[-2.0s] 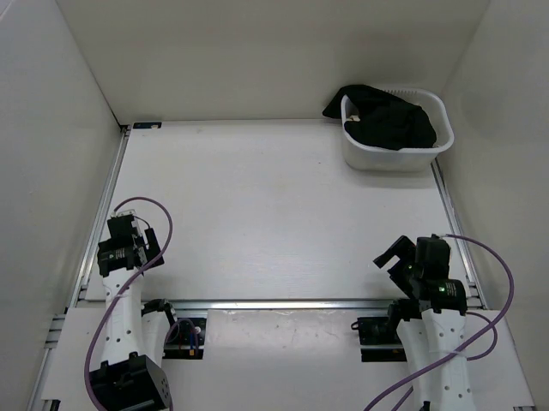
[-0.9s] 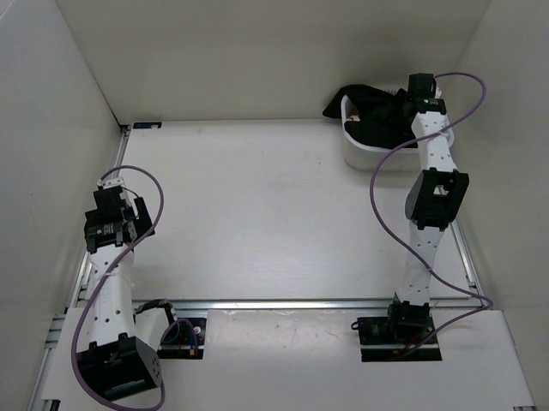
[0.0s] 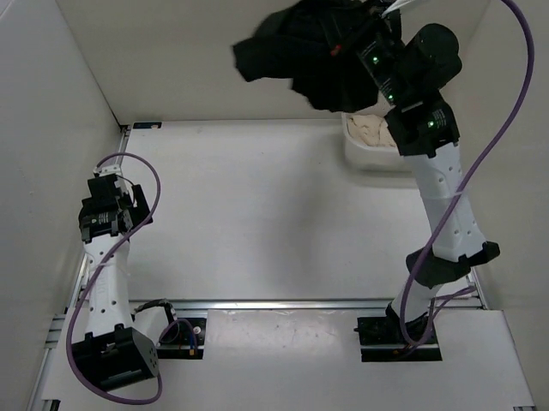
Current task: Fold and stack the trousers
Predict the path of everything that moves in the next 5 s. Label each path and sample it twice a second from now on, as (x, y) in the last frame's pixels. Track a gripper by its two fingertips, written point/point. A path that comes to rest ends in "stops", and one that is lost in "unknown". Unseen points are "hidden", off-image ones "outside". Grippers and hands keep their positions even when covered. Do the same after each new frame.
black trousers: (316, 53) (262, 120) (237, 199) (236, 202) (237, 202) (243, 205) (266, 218) (267, 219) (266, 219) (262, 199) (272, 197)
robot's left gripper: (111, 226)/(142, 216) (107, 223)/(139, 214) (105, 224)/(136, 214) (107, 229)/(139, 219) (121, 252)/(151, 243) (144, 253)/(172, 249) (173, 243)/(199, 247) (165, 246)/(191, 253) (174, 250)/(174, 250) (151, 103)/(159, 102) (177, 185)/(205, 191)
robot's right gripper: (321, 6)/(321, 6) (259, 104)/(270, 105) (286, 187)/(314, 186) (276, 210)/(302, 213) (227, 208)/(252, 197) (272, 209)/(272, 209) (396, 233)/(421, 254) (361, 206)/(389, 217) (356, 255)/(368, 260) (318, 200)/(318, 200) (368, 198)/(382, 219)

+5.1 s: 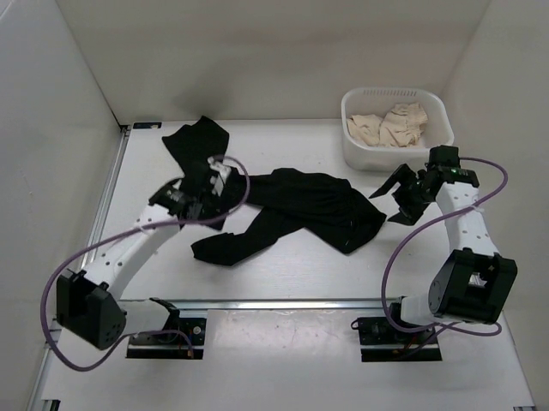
black trousers: (274, 197) (274, 197) (268, 194) (265, 188) (265, 193) (269, 208) (270, 216) stops
robot's left gripper: (190, 212)/(217, 223) (209, 249)/(231, 263) (202, 242)/(203, 242) (117, 159)/(118, 159) (126, 197)/(126, 196) (115, 236)/(120, 235) (112, 213)/(136, 205) (116, 278)/(140, 272) (119, 261)/(125, 260) (111, 260)/(119, 257) (107, 275)/(124, 268)
robot's right gripper: (371, 197)/(389, 218) (366, 221)/(387, 239) (365, 222)/(365, 222) (386, 196)/(386, 196) (399, 196)/(399, 196) (402, 219)/(402, 219) (390, 212)/(390, 212) (391, 217)/(391, 217) (392, 220)/(392, 220) stops

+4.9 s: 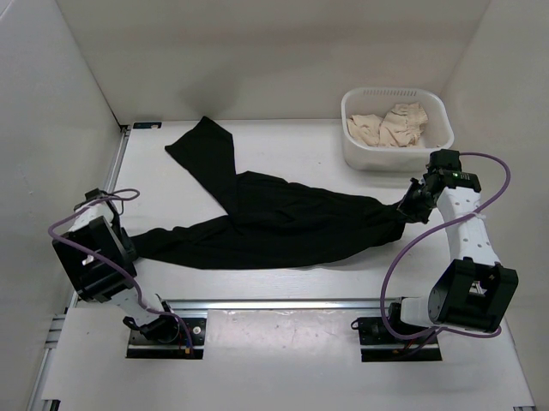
black trousers: (270, 216) (269, 217) (270, 213) (271, 206) (273, 207) (263, 201) (267, 213) (268, 215) (267, 215) (262, 214) (269, 246)
robot's left gripper: (110, 274)/(128, 267) (113, 274)/(118, 273) (95, 242)/(95, 242) (119, 225)/(123, 224) (117, 192)/(117, 192) (85, 191)/(85, 191) (123, 193)/(139, 190) (90, 213)/(118, 201) (117, 244)/(131, 236) (103, 259)/(103, 259) (111, 298)/(114, 296)
robot's right gripper: (396, 219)/(396, 219) (396, 219)/(396, 219) (416, 223)/(416, 223) (427, 223)/(427, 223) (423, 220)/(423, 220) (439, 206)/(439, 206) (410, 207)/(410, 207) (407, 213)/(407, 213) (410, 219)/(410, 219) (415, 217)/(415, 217) (405, 262)/(423, 288)

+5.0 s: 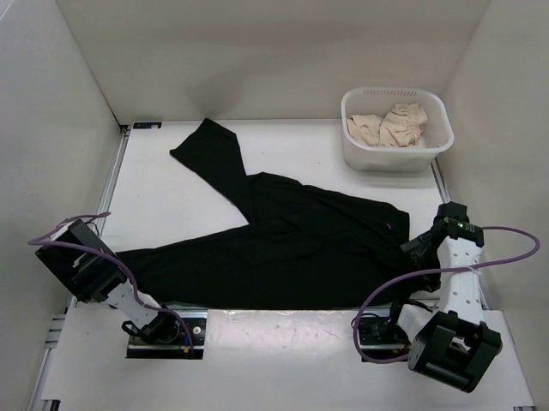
black trousers: (269, 246) (269, 246) (269, 246) (269, 246) (267, 246) (264, 250) (263, 244) (263, 243) (262, 242) (263, 238) (264, 230)
robot's left gripper: (111, 298)/(114, 296) (91, 303)/(115, 285) (96, 200)/(122, 185) (185, 163)/(208, 162) (183, 161)/(183, 161) (123, 214)/(142, 212) (125, 179)/(150, 174) (123, 184)/(146, 177) (139, 179)/(139, 179) (132, 173)/(132, 173) (133, 139)/(133, 139)
robot's right gripper: (405, 262)/(423, 288) (411, 268)/(427, 294) (438, 215)/(456, 243) (401, 198)/(418, 219) (394, 215)/(401, 224) (404, 217)/(407, 221) (405, 188)/(418, 201) (394, 193)/(409, 208) (393, 204)/(397, 208) (402, 192)/(402, 192) (411, 183)/(411, 183)

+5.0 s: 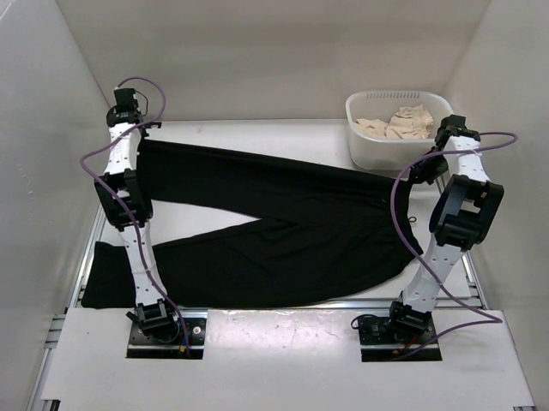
black trousers: (264, 229) (261, 246) (258, 260) (259, 266) (259, 270) (260, 273) (260, 273) (260, 270) (265, 238) (269, 228) (269, 228)
robot's left gripper: (133, 139)/(133, 139) (97, 203)/(97, 202) (83, 238)/(83, 238) (100, 287)/(100, 286) (73, 276)/(73, 276) (79, 305)/(94, 292) (57, 284)/(81, 267) (115, 294)/(132, 293) (133, 232)/(150, 234) (125, 227)/(148, 228) (125, 246)/(148, 248)
robot's right gripper: (411, 183)/(411, 183) (404, 206)/(404, 206) (406, 227)/(406, 227) (404, 265)/(404, 265) (410, 260)/(410, 260) (417, 269)/(429, 290) (422, 237)/(438, 256) (370, 258)/(370, 258) (383, 221)/(383, 221) (386, 198)/(410, 216) (395, 227)/(408, 252)

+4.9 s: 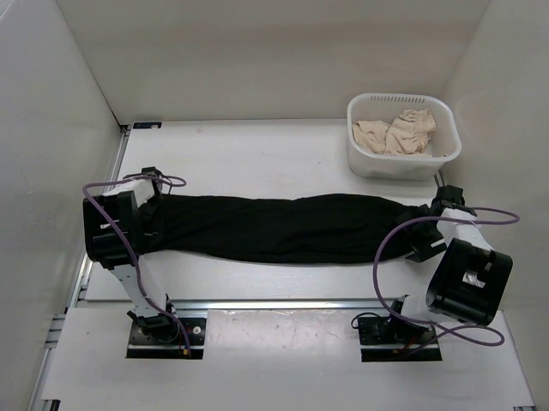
black trousers: (269, 228) (268, 226) (271, 228) (250, 229) (243, 229) (241, 229) (241, 229) (244, 228) (271, 227) (268, 225) (249, 231)
robot's left gripper: (125, 245)/(148, 247) (123, 251)/(147, 254) (136, 245)/(160, 249) (138, 242)/(161, 249) (139, 242)/(161, 249) (133, 243)/(157, 249) (132, 243)/(156, 247) (121, 240)/(147, 240) (150, 237)/(175, 236) (208, 232)/(214, 231) (209, 232)/(210, 232)
robot's right gripper: (393, 231)/(407, 256) (403, 228)/(403, 228) (417, 206)/(417, 206) (295, 209)/(295, 209) (268, 207)/(269, 206) (233, 250)/(253, 232) (293, 208)/(321, 206) (313, 234)/(333, 242) (367, 213)/(367, 213) (275, 206)/(275, 206) (222, 221)/(222, 221)

